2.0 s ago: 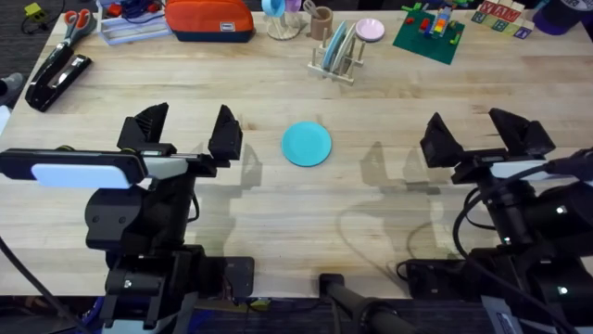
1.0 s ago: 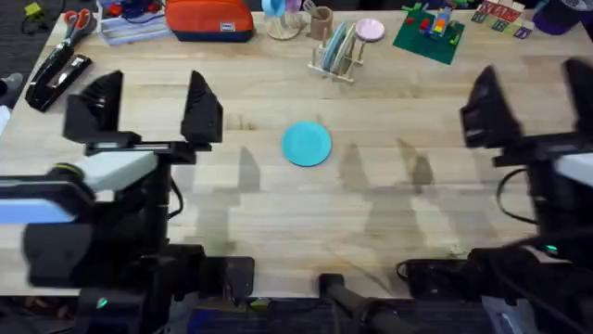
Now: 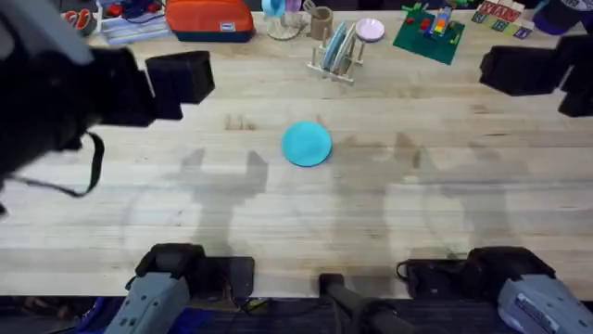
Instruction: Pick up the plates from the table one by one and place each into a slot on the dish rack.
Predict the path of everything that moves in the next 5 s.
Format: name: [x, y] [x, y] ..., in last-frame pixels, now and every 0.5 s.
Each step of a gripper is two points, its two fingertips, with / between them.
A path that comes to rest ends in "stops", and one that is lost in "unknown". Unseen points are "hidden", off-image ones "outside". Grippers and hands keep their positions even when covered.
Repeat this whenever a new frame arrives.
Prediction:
robot's left gripper: [119, 56]/[191, 58] [156, 78]/[215, 75] [183, 88]/[212, 86] [211, 87]/[211, 87] [246, 80]/[246, 80] [269, 98]/[269, 98] [281, 123]/[281, 123] [286, 125]/[286, 125] [291, 139]/[291, 139] [293, 146]/[293, 146] [293, 147]/[293, 147]
robot's right gripper: [492, 59]/[562, 56] [466, 79]/[528, 76] stops

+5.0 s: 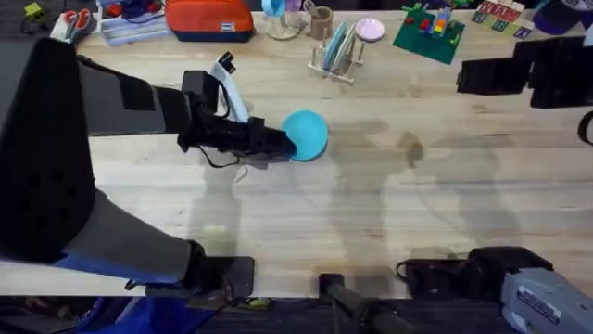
teal plate: [304, 135] [304, 135] [304, 135] [304, 135] [304, 135] [304, 135] [304, 135] [303, 135] [304, 131] [319, 116] [353, 95]
robot's left gripper: [293, 147]/[293, 147] [293, 147]/[293, 147] [293, 147]/[293, 147] [293, 147]/[293, 147] [293, 147]/[293, 147] [293, 147]/[293, 147] [293, 147]/[293, 147] [293, 147]/[293, 147] [293, 146]/[293, 146] [287, 124]/[287, 124] [268, 99]/[268, 99]
robot's right gripper: [466, 78]/[528, 76] [466, 78]/[528, 76] [431, 86]/[479, 87] [388, 98]/[423, 102] [347, 112]/[378, 109] [313, 126]/[342, 118] [300, 128]/[328, 122] [307, 127]/[315, 126] [311, 124]/[311, 124] [328, 104]/[328, 104] [362, 88]/[362, 88]

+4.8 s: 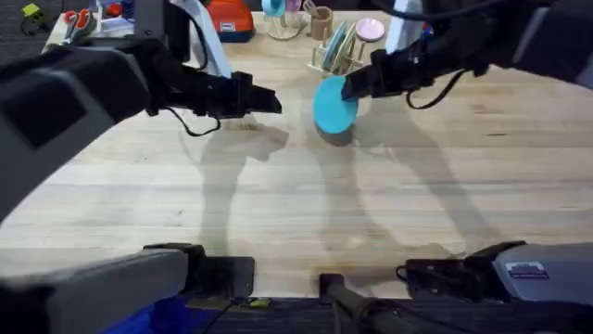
teal plate: [335, 104] [379, 82] [412, 45] [418, 47] [410, 45] [409, 32] [405, 23] [388, 31] [380, 24] [371, 29] [362, 39]
robot's left gripper: [278, 107]/[278, 107] [255, 75]/[255, 75] [256, 63]/[256, 63] [232, 58]/[278, 71] stops
robot's right gripper: [346, 95]/[346, 95] [392, 72]/[392, 72] [429, 35]/[429, 35] [436, 36]/[436, 36] [429, 36]/[429, 36] [444, 18]/[444, 18] [425, 1]/[425, 1] [403, 17]/[403, 17] [398, 4]/[398, 4] [386, 17]/[386, 17] [378, 21]/[378, 21]

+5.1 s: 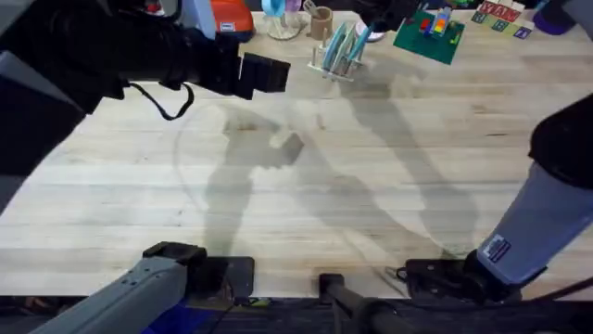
teal plate: [360, 41] [362, 39] [356, 51] stops
robot's right gripper: [377, 23]/[377, 23] [377, 21]/[377, 21] [374, 32]/[374, 32] [370, 39]/[370, 39] [367, 42]/[367, 42] [366, 39]/[366, 39] [366, 35]/[366, 35] [366, 35]/[367, 35] [362, 33]/[370, 36] [368, 11]/[379, 14] outside/[411, 6]

